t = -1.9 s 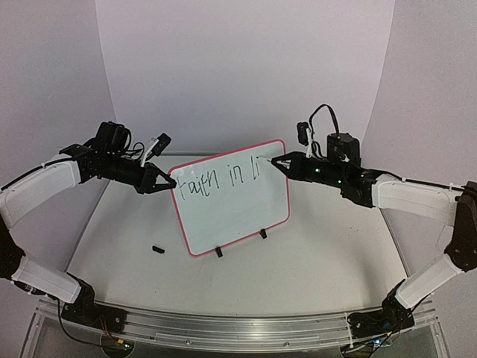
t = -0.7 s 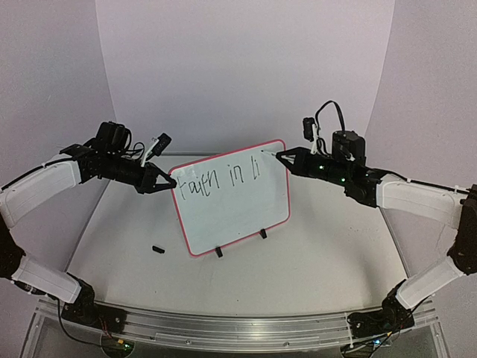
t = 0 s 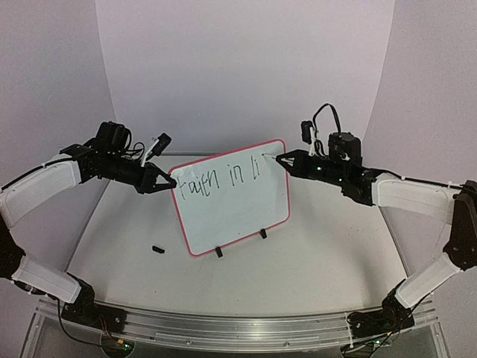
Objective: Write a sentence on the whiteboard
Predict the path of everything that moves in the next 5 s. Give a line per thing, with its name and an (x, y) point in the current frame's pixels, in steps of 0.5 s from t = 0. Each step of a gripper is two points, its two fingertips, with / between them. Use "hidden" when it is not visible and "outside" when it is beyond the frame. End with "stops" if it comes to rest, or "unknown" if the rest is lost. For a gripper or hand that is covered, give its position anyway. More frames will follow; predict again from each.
white marker pen: (280, 159) (280, 174) (280, 184) (278, 181) (278, 173) (278, 168) (280, 167) (284, 165) (287, 165) (283, 174) (286, 173)
right gripper: (276, 160)/(277, 157) (275, 174)/(276, 171) (275, 184)/(275, 181) (273, 182)/(273, 179) (272, 173)/(273, 170) (273, 169)/(274, 166) (275, 168)/(276, 165) (278, 166)/(279, 163) (281, 165)/(282, 162) (278, 174)/(278, 172) (281, 174)/(282, 171)

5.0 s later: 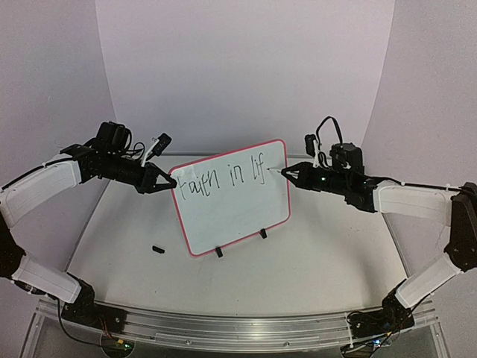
white marker pen: (286, 173) (285, 170) (283, 170) (284, 176) (288, 172) (291, 164) (288, 163) (289, 164) (292, 166) (295, 167) (292, 168)
right gripper: (281, 174)/(282, 171) (280, 171)/(281, 168) (278, 171)/(279, 168) (279, 177)/(280, 174) (282, 173)/(283, 170) (285, 164)/(286, 161) (283, 163)/(284, 161) (284, 165)/(285, 162) (286, 167)/(287, 164) stops

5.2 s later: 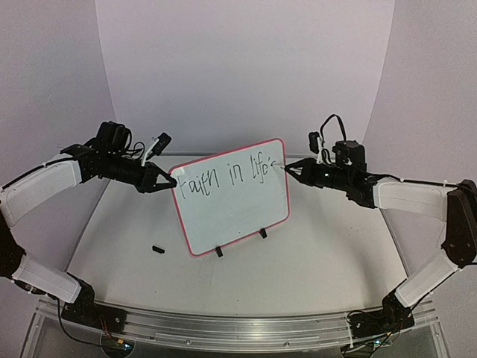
white marker pen: (289, 169) (292, 174) (294, 176) (290, 178) (283, 182) (277, 187) (245, 205) (221, 213) (211, 215) (210, 219) (212, 224)
right gripper: (284, 170)/(285, 167) (287, 174)/(288, 171) (289, 176)/(290, 173) (284, 179)/(285, 176) (278, 183)/(279, 180) (272, 187)/(273, 184) (240, 207)/(240, 204) (216, 214)/(216, 211) (206, 217)/(206, 214) (205, 220)/(205, 217) (207, 225)/(207, 222)

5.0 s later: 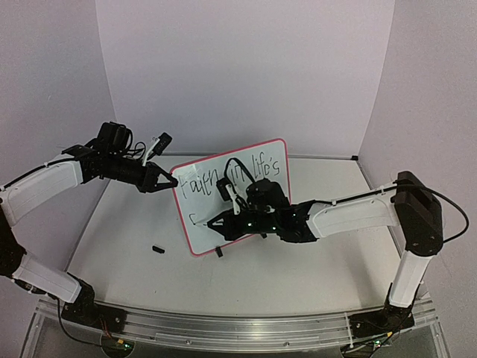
white marker pen: (212, 224) (213, 219) (213, 214) (213, 222) (213, 232) (214, 220) (220, 214) (219, 215) (221, 220) (222, 215) (225, 207)
right gripper: (207, 225)/(207, 222) (208, 220)/(208, 217) (209, 215)/(209, 212) (208, 224)/(208, 221) (208, 234)/(208, 231) (209, 221)/(209, 218) (215, 215)/(215, 212) (214, 216)/(214, 213) (216, 222)/(216, 219) (217, 216)/(217, 213) (220, 208)/(220, 205)

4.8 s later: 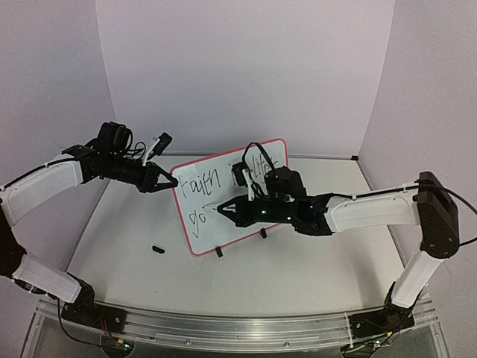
white marker pen: (222, 209) (230, 204) (227, 212) (227, 216) (228, 218) (229, 214) (228, 209) (240, 204) (239, 208) (237, 210) (235, 212)
right gripper: (217, 210)/(217, 207) (224, 204)/(224, 201) (222, 213)/(222, 210) (222, 217)/(222, 214) (223, 220)/(223, 217) (224, 215)/(224, 212) (223, 210)/(223, 207) (235, 205)/(235, 202) (235, 209)/(235, 206) (232, 211)/(232, 208) (230, 214)/(230, 211)

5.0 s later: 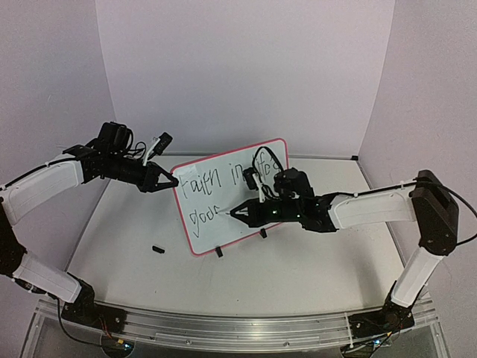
white marker pen: (235, 213) (236, 217) (237, 206) (237, 199) (239, 212) (244, 215) (247, 206) (245, 207) (245, 211) (246, 209) (248, 204)
right gripper: (230, 214)/(230, 211) (231, 219)/(231, 216) (231, 207)/(231, 204) (232, 200)/(232, 197) (234, 214)/(234, 211) (239, 216)/(239, 213) (242, 208)/(242, 205) (240, 209)/(240, 206) (240, 213)/(240, 210) (241, 210)/(241, 207) (243, 205)/(243, 202)

